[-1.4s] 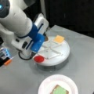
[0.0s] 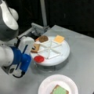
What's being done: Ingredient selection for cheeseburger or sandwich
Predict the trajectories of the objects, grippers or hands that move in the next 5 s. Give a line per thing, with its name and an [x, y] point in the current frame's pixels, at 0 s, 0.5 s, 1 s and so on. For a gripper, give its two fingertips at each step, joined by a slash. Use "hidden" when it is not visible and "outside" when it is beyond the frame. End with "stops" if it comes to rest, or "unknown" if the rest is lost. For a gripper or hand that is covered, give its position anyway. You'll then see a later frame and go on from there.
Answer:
gripper: [29, 61]/[34, 49] [29, 64]/[33, 52] [32, 63]/[35, 53] [33, 62]/[36, 52] [34, 61]/[36, 51] [35, 61]/[37, 51] [35, 62]/[37, 52] [35, 62]/[37, 52] [36, 62]/[38, 52] [36, 62]/[39, 52] [37, 63]/[39, 53]

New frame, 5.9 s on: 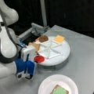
red tomato slice: [39, 59] [40, 58] [40, 58] [41, 57] [41, 56] [42, 57] [47, 62] [49, 69] [51, 75] [54, 81] [59, 87]
gripper: [37, 62]/[39, 55] [38, 59]/[38, 58] [38, 59]/[38, 58] [39, 57]/[39, 57] [38, 57]/[38, 56] [39, 58]/[39, 57] [44, 62]/[44, 61] [46, 70]/[47, 69] [47, 74]/[47, 73] [52, 81]/[52, 80] [57, 87]/[58, 86]

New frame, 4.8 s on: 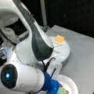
red tomato slice: [58, 85] [61, 90] [62, 91] [61, 92] [61, 92] [60, 92] [60, 92] [59, 92] [59, 92] [60, 92] [60, 91]
gripper: [55, 84]/[56, 83] [59, 90]/[59, 89] [60, 89]/[60, 88] [59, 90]/[60, 89] [59, 91]/[59, 90] [59, 92]/[59, 91] [58, 92]/[58, 92] [58, 92]/[58, 92] [58, 92]/[58, 92] [58, 92]/[58, 92] outside/[60, 87]

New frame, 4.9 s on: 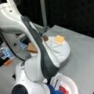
gripper: outside/[59, 89] outside/[60, 86] outside/[60, 83] [53, 91]/[60, 75] [53, 77]/[61, 64] [51, 60]/[60, 49] [49, 50]/[58, 41] [48, 46]/[57, 38] [47, 45]/[56, 38] [45, 47]/[53, 40] [44, 49]/[52, 41]

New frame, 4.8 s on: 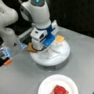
gripper: [44, 48]/[52, 41] [45, 49]/[52, 41] [45, 49]/[52, 42] [45, 51]/[52, 43] [46, 51]/[53, 44] [45, 52]/[52, 45] [45, 52]/[51, 45] [45, 53]/[51, 46] [45, 53]/[51, 46] [45, 53]/[52, 46] [47, 54]/[52, 46]

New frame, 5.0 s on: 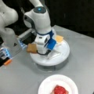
plain bread slice: [33, 48] [33, 50] [33, 51] [33, 53] [34, 54] [35, 55] [37, 57] [38, 58] [39, 59] [40, 59] [40, 59]
brown burger patty: hidden hidden [40, 41] [38, 42] [37, 43] [35, 44] [34, 46] [33, 48] [33, 48] [32, 50] [32, 50]
yellow cheese slice: [58, 39] [57, 38] [56, 38] [53, 38] [52, 38] [49, 38] [46, 39] [43, 39] [42, 40] [41, 40] [41, 40]
gripper: [47, 54]/[52, 46] [48, 54]/[52, 46] [48, 54]/[51, 46] [49, 54]/[50, 46] [50, 54]/[50, 46] [52, 53]/[49, 46] [53, 53]/[48, 47] [54, 52]/[48, 47] [54, 52]/[48, 47] stops

